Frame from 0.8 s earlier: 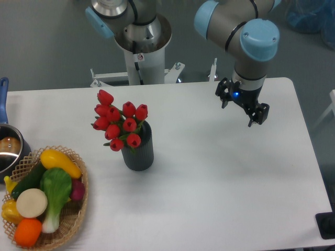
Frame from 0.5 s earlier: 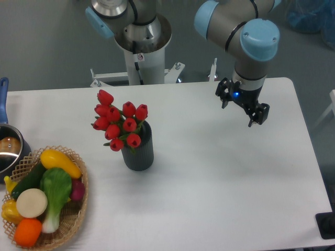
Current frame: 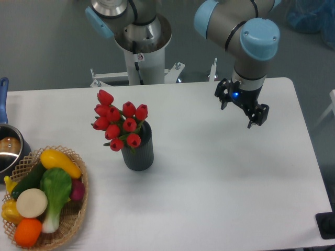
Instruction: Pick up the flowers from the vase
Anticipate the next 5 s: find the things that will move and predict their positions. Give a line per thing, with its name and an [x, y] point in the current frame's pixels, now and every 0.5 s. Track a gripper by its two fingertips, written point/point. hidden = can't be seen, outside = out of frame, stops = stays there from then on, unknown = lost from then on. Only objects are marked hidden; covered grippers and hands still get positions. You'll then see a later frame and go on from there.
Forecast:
red tulip bouquet: [121, 124] [121, 124] [121, 124] [121, 124] [121, 124] [121, 124] [121, 125] [119, 127] [116, 125] [110, 113] [106, 102]
dark ribbed cylindrical vase: [137, 146] [137, 146] [137, 146] [137, 146] [137, 146] [137, 146] [137, 146] [137, 146] [136, 145] [135, 142] [134, 137]
gripper: [248, 125]/[224, 108] [246, 125]/[221, 109] [239, 127]/[214, 111] [218, 133]/[191, 118] [184, 126]/[158, 108] [157, 124]/[133, 105] [148, 133]/[125, 113] [133, 137]/[119, 123] [127, 131]/[126, 130] [119, 115]/[118, 115] [113, 108]/[113, 107]

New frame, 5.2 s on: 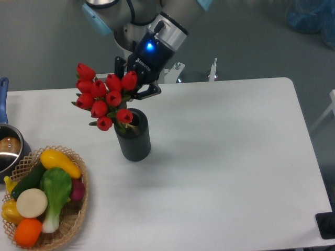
red tulip bouquet: [106, 98] [114, 94] [109, 82] [113, 75] [122, 69] [145, 69] [168, 69] [174, 70] [175, 73] [177, 85] [189, 103]
dark ribbed cylindrical vase: [133, 135] [126, 139] stops
gripper: [117, 106]/[116, 106] [125, 101]/[124, 101] [116, 88]/[115, 87] [116, 87]/[114, 86] [127, 80]/[125, 79] [149, 77]/[147, 76] [180, 77]/[176, 75] [186, 78]/[184, 77] [188, 77]/[186, 76] [186, 87]/[184, 86] [202, 98]/[200, 97]

